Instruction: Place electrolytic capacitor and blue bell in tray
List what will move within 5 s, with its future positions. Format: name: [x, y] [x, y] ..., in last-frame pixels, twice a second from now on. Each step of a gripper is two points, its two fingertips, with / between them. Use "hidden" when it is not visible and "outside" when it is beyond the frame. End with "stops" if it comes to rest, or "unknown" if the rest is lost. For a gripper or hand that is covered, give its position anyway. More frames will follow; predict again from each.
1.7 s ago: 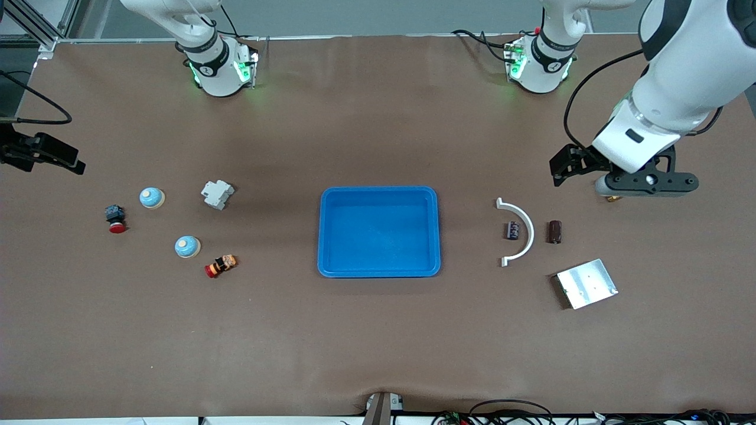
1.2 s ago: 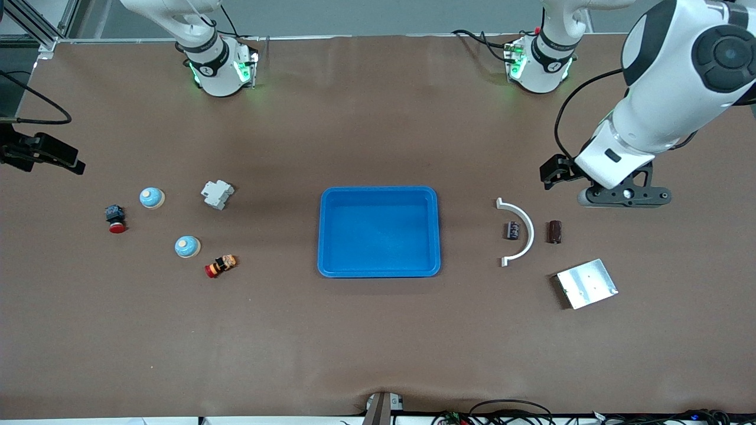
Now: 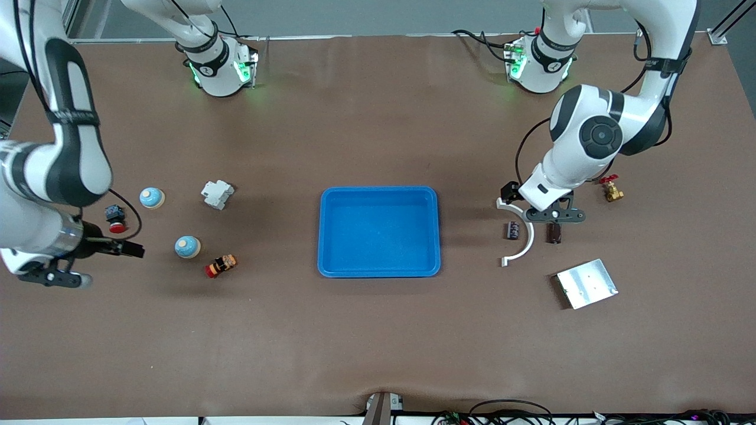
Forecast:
light blue bell: [187, 246] [187, 246] [187, 246] [187, 246] [187, 246] [187, 246] [191, 245] [226, 238] [273, 230] [320, 221] [338, 218]
robot's left gripper: [508, 202]/[542, 203] [498, 212]/[530, 213] [495, 223]/[525, 224] [494, 227]/[523, 228] [506, 231]/[521, 232] [508, 236]/[519, 236] [493, 243]/[504, 240] [470, 247]/[477, 239] [451, 253]/[454, 242] [433, 255]/[434, 243] [422, 253]/[422, 241]
robot's right gripper: [105, 248]/[140, 253] [140, 255]/[172, 258] [157, 253]/[188, 256] [165, 251]/[195, 253] [172, 248]/[200, 251] [173, 248]/[200, 250] [186, 244]/[205, 247] [204, 251]/[224, 254] [272, 238]/[293, 244] [317, 220]/[337, 227] [328, 218]/[348, 225]

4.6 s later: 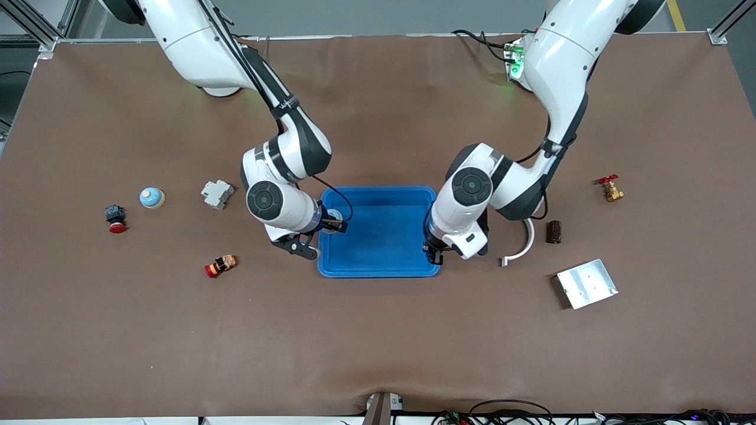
light blue bell: [333, 218] [339, 218] [346, 218] stops
robot's left gripper: [429, 255]/[429, 243] [418, 251]/[419, 240] [412, 246]/[412, 235] [411, 246]/[411, 234] [411, 259]/[413, 228] [417, 246]/[435, 218] [424, 240]/[454, 224] [446, 246]/[481, 242] [483, 256]/[520, 253] [520, 246]/[556, 245] [539, 242]/[573, 243]
robot's right gripper: [321, 219]/[341, 226] [329, 217]/[348, 225] [336, 211]/[361, 221] [311, 217]/[338, 230] [241, 224]/[273, 235] [184, 227]/[217, 234] [150, 230]/[183, 233] [128, 226]/[160, 227] [128, 214]/[157, 213] [127, 203]/[155, 204] [133, 201]/[160, 201]

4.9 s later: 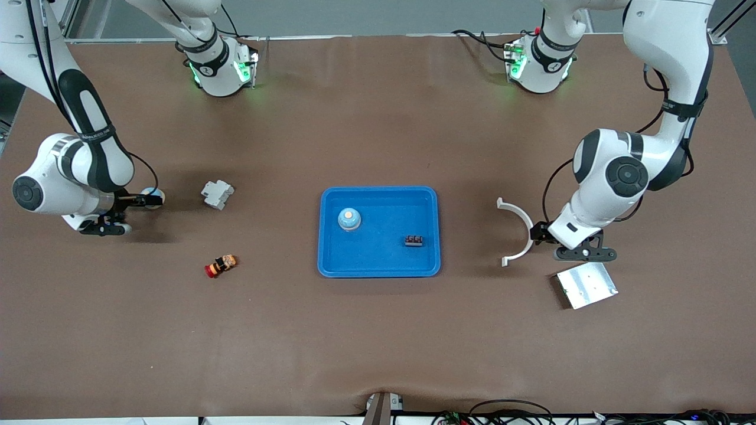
light blue bell: [151, 197] [151, 197] [152, 197] [155, 201] [168, 213] [214, 226] [269, 238] [320, 244] [334, 246] [340, 248] [341, 250]
dark brown cylindrical capacitor: hidden hidden hidden hidden [554, 231] [556, 231] [558, 231] [535, 234] [485, 239] [452, 243] [433, 241]
robot's left gripper: [537, 242]/[571, 243] [539, 236]/[571, 237] [538, 235]/[569, 237] [543, 236]/[574, 238] [542, 233]/[571, 235] [552, 232]/[564, 233] [557, 226]/[569, 226] [526, 234]/[538, 230] [468, 239]/[477, 232] [445, 245]/[452, 235] [434, 251]/[437, 239]
robot's right gripper: [132, 201]/[159, 201] [135, 199]/[163, 199] [141, 198]/[165, 198] [145, 200]/[164, 198] [156, 214]/[176, 212] [206, 228]/[227, 227] [259, 237]/[281, 239] [312, 242]/[333, 247] [328, 243]/[348, 249] [334, 245]/[354, 251] [321, 249]/[350, 258]

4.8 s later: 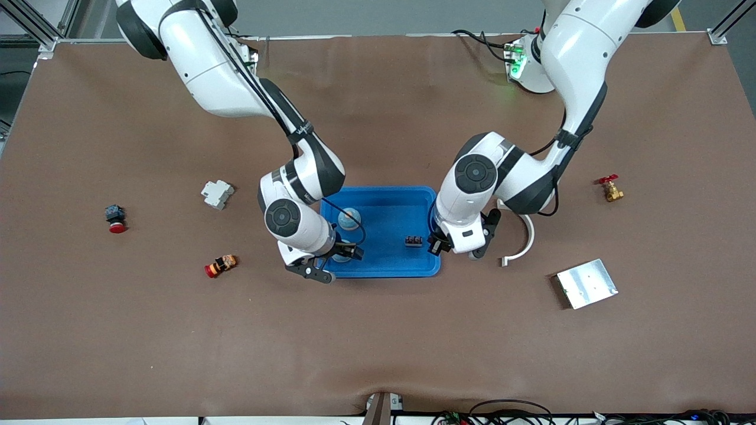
dark brown cylindrical capacitor: [438, 243] [425, 239] [417, 233] [412, 229] hidden hidden hidden hidden hidden [410, 220] [410, 220]
robot's left gripper: [435, 247]/[440, 237] [423, 244]/[424, 232] [413, 233]/[412, 222] [409, 225]/[408, 214] [408, 223]/[408, 213] [408, 223]/[408, 212] [407, 232]/[408, 205] [397, 234]/[408, 207] [397, 236]/[420, 216] [417, 246]/[448, 233] [459, 263]/[495, 261]
robot's right gripper: [329, 246]/[357, 255] [296, 249]/[326, 259] [222, 244]/[255, 253] [150, 232]/[188, 235] [85, 204]/[127, 205] [68, 189]/[114, 188] [59, 186]/[106, 187] [55, 185]/[101, 186] [48, 184]/[94, 185] [41, 181]/[89, 182] [22, 172]/[71, 175]

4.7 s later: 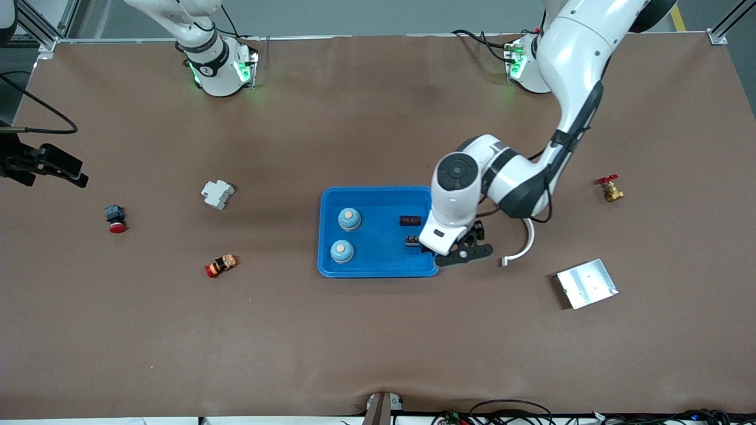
robot's left gripper: [433, 253]/[466, 245] [478, 270]/[514, 269] [516, 280]/[554, 280] [544, 285]/[583, 285] [556, 281]/[597, 281] [578, 243]/[622, 244] [603, 203]/[652, 206] [604, 183]/[654, 187] [605, 181]/[655, 184] [609, 173]/[661, 177] [605, 171]/[656, 175]
robot's right gripper: [36, 182]/[85, 183] [12, 166]/[62, 169] [17, 154]/[66, 158] [22, 154]/[70, 158] stops

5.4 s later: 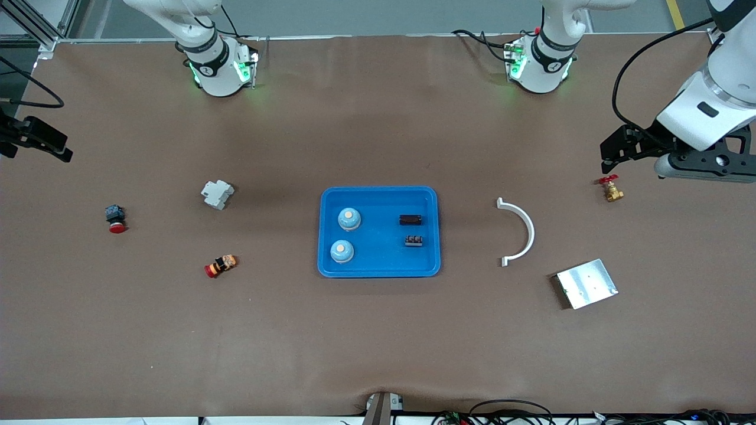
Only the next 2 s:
robot's right gripper: [18, 154]/[68, 158] [12, 156]/[64, 160] [11, 164]/[62, 168] [14, 167]/[66, 170] [15, 173]/[67, 176]

